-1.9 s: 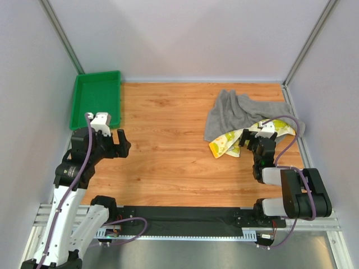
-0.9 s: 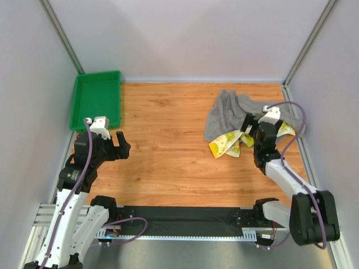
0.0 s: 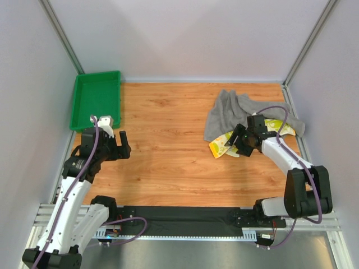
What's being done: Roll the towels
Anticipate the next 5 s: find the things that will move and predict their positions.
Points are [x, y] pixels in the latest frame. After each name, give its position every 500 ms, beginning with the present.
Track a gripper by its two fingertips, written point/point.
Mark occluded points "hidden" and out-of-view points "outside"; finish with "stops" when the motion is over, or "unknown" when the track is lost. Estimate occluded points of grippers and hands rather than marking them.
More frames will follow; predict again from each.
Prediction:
yellow-green patterned towel: [249, 137] [248, 137] [246, 137] [226, 145] [210, 150] [209, 150] stops
robot's left gripper: [111, 150]/[130, 149] [103, 148]/[123, 146] [104, 148]/[123, 146] [104, 148]/[124, 146] [124, 151]/[140, 152] [150, 166]/[163, 170] [160, 168]/[170, 172] [162, 166]/[162, 166] [160, 165]/[160, 165] [158, 165]/[158, 165] [156, 166]/[156, 166]
robot's right gripper: [226, 145]/[236, 152] [224, 145]/[229, 148] [221, 145]/[221, 145] [167, 140]/[182, 142] [208, 139]/[227, 144] [234, 142]/[252, 151] [233, 143]/[251, 152] [235, 143]/[252, 152] [241, 145]/[251, 152] [241, 147]/[247, 152] [243, 149]/[243, 149]

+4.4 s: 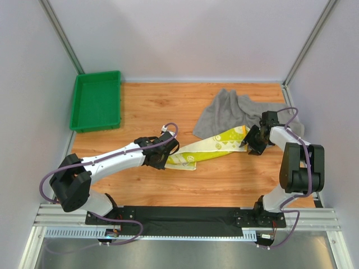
yellow-green patterned towel: [206, 149] [206, 150] [198, 152] [192, 166] [188, 182] [189, 176] [190, 171] [191, 168] stops
robot's left gripper: [158, 165]/[158, 165] [157, 166]/[157, 166] [150, 162]/[150, 162] [135, 166]/[135, 166] [129, 169]/[130, 170] [133, 164]/[134, 165] [128, 144]/[139, 145] [132, 159]/[145, 159] [130, 189]/[142, 186] [134, 201]/[142, 198] [139, 199]/[141, 198]
robot's right gripper: [241, 146]/[249, 153] [242, 149]/[243, 150] [244, 144]/[245, 145] [249, 155]/[249, 155] [248, 170]/[248, 171] [237, 160]/[238, 160] [229, 133]/[238, 142] [234, 139]/[250, 150] [227, 151]/[243, 160] [224, 153]/[241, 161] [224, 153]/[241, 161]

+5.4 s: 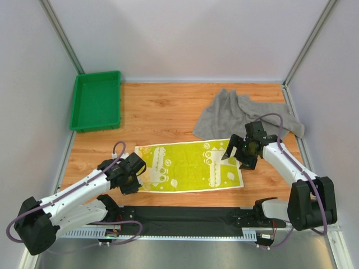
yellow-green patterned towel: [189, 166] [187, 165] [186, 165] [185, 165] [185, 167] [183, 173] [182, 172] [181, 169] stops
robot's left gripper: [135, 191]/[135, 191] [131, 185]/[131, 185] [132, 183]/[132, 183] [133, 183]/[133, 183] [134, 181]/[134, 181] [125, 188]/[125, 188] [127, 178]/[127, 178] [128, 168]/[128, 168] [128, 164]/[128, 164] [129, 162]/[129, 162] [125, 161]/[134, 159]
robot's right gripper: [223, 159]/[239, 167] [231, 173]/[243, 182] [233, 185]/[238, 189] [235, 187]/[235, 187] [237, 183]/[237, 183] [243, 188]/[243, 188] [238, 173]/[238, 173] [234, 161]/[234, 161] [233, 157]/[233, 157] [232, 156]/[232, 156] [226, 153]/[240, 159]

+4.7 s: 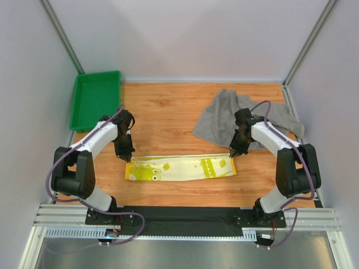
robot's left gripper: [129, 161]/[129, 161] [122, 159]/[134, 157] [124, 166]/[133, 163] [133, 181]/[140, 177] [133, 181]/[140, 177] [133, 180]/[140, 176] [126, 154]/[139, 148] [105, 156]/[121, 152] [102, 157]/[118, 153] stops
robot's right gripper: [232, 156]/[232, 156] [227, 149]/[243, 156] [224, 154]/[224, 154] [225, 171]/[225, 171] [229, 174]/[229, 174] [234, 172]/[237, 173] [235, 163]/[245, 169] [232, 179]/[240, 186] [231, 176]/[237, 181] [234, 177]/[235, 178] [240, 171]/[240, 171]

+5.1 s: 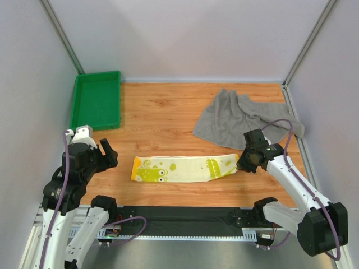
yellow-green patterned towel: [184, 169] [172, 169] [168, 169] [164, 169] [161, 169] stops
robot's left gripper: [100, 157]/[116, 153] [99, 157]/[115, 152] [97, 157]/[114, 152] [97, 158]/[113, 152] [97, 158]/[113, 152] [97, 158]/[113, 152] [97, 158]/[113, 152] [104, 155]/[119, 151] [128, 156]/[140, 154] [139, 161]/[149, 160] [143, 164]/[149, 164]
robot's right gripper: [238, 168]/[238, 168] [210, 154]/[210, 154] [180, 154]/[180, 154] [166, 157]/[166, 157] [154, 161]/[154, 161] [149, 166]/[149, 166] [138, 177]/[143, 175] [142, 170]/[156, 165] [182, 164]/[194, 162] [185, 169]/[193, 168] [184, 168]/[191, 167]

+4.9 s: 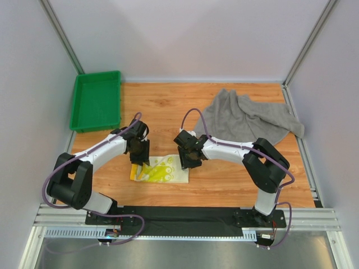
yellow-green patterned towel: [160, 170] [159, 168] [159, 167] [159, 168] [159, 169] [161, 165] [167, 159] stops
robot's left gripper: [143, 165]/[149, 164] [144, 163]/[144, 163] [137, 161]/[141, 161] [138, 163]/[141, 163] [141, 175]/[142, 174] [140, 174]/[141, 174] [147, 156]/[148, 156] [151, 147]/[155, 147] [160, 157]/[164, 158] [167, 158]/[171, 160] [176, 161]/[192, 172]
robot's right gripper: [184, 168]/[191, 167] [183, 168]/[190, 167] [181, 168]/[189, 166] [190, 166]/[196, 164] [182, 160]/[182, 160] [184, 160]/[184, 160] [190, 158]/[190, 158] [191, 152]/[191, 152] [196, 157]/[196, 157] [196, 154]/[206, 154] [221, 152]/[240, 156]

